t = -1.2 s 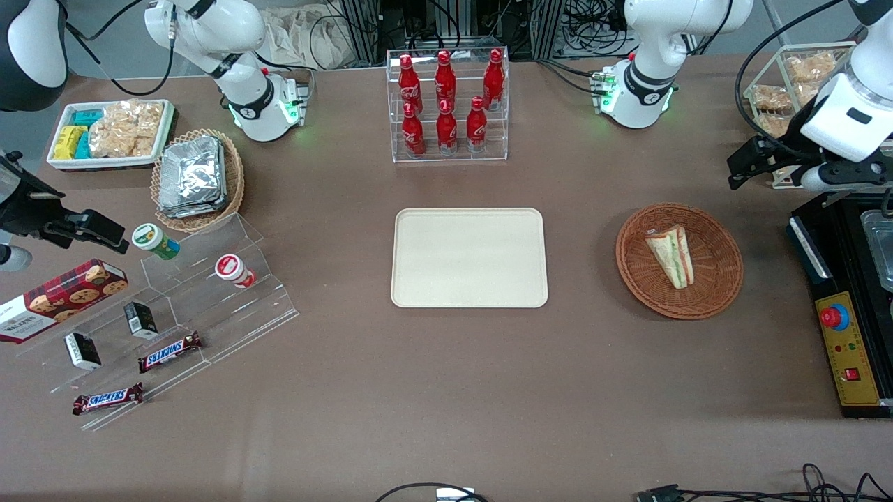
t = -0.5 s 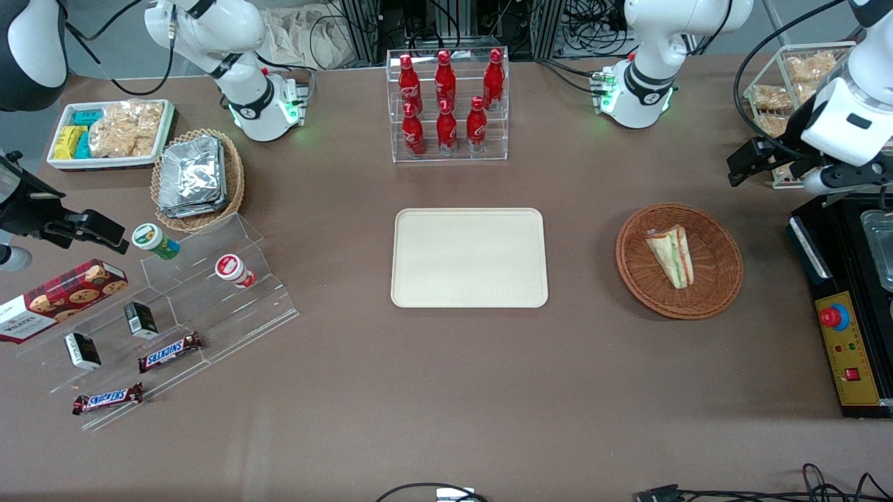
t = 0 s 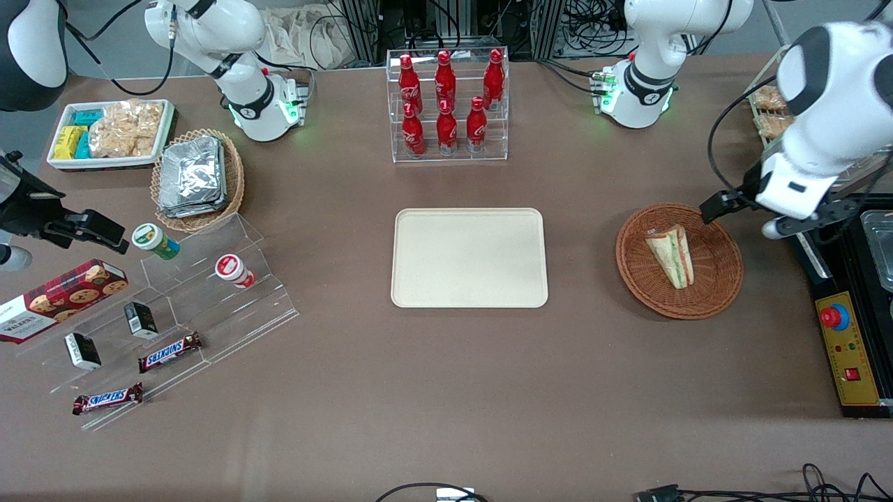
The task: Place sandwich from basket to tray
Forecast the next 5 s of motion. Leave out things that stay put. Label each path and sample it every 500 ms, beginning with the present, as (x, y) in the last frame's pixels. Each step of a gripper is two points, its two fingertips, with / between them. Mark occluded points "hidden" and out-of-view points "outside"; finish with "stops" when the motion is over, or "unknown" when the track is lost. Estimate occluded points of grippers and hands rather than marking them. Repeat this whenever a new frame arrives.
wrapped triangular sandwich: (673, 255) (673, 255) (673, 255) (673, 256) (681, 248) (722, 208) (701, 177) (579, 201) (521, 241) (523, 263) (523, 268)
gripper: (706, 220)/(749, 206) (672, 235)/(709, 223) (662, 245)/(695, 233) (661, 248)/(686, 239) (670, 243)/(680, 239) (726, 188)/(738, 184) (719, 157)/(735, 155) (537, 153)/(552, 152) (512, 216)/(520, 217) (523, 253)/(529, 253) (519, 254)/(531, 254)

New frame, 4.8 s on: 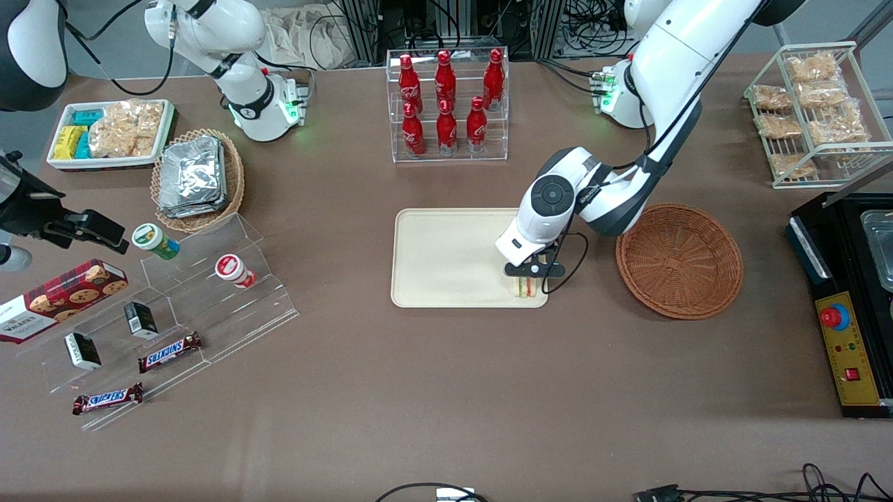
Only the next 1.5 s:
gripper: (521, 254)/(527, 255) (518, 253)/(544, 253) (561, 230)/(607, 224) (719, 205)/(772, 204)

